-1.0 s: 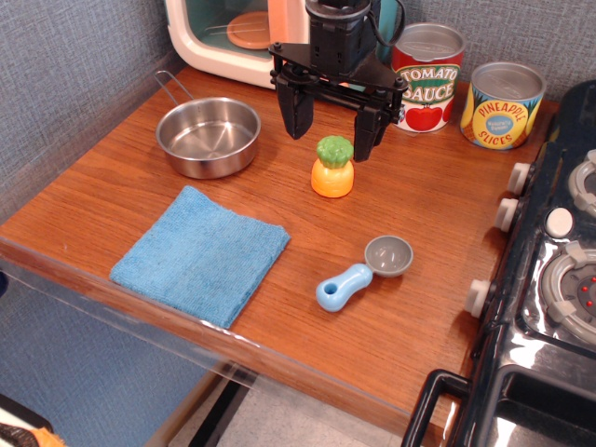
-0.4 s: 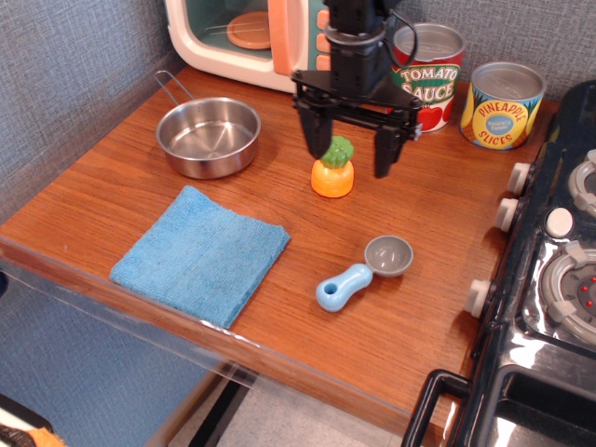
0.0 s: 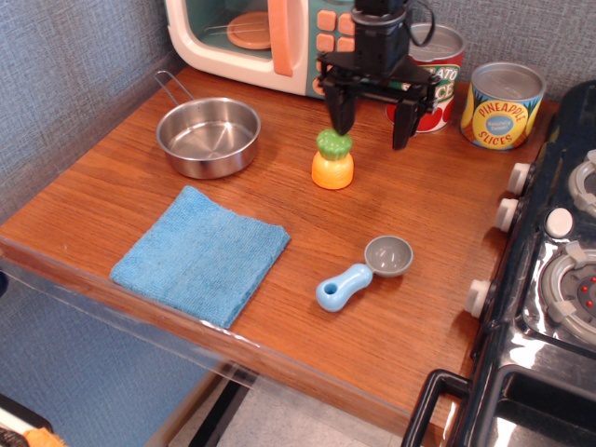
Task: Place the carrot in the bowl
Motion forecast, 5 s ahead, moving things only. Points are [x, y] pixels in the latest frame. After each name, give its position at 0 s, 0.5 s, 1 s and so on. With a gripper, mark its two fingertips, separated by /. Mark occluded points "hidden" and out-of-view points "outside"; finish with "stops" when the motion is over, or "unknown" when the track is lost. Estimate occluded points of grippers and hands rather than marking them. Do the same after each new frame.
orange toy carrot with green top: [332, 161] [282, 189] [272, 195] [272, 195] [272, 195] [269, 195] [277, 167] [233, 141] [189, 115] [201, 127] [211, 133]
black robot gripper: [342, 133]/[399, 149] [338, 142]/[395, 158] [303, 115]/[365, 133] [251, 146]/[313, 167] [235, 181]/[294, 202] [239, 192]/[283, 208] [247, 165]/[289, 174] [204, 142]/[247, 149] [162, 120]/[205, 124] [173, 128]/[217, 132] [173, 117]/[231, 122]

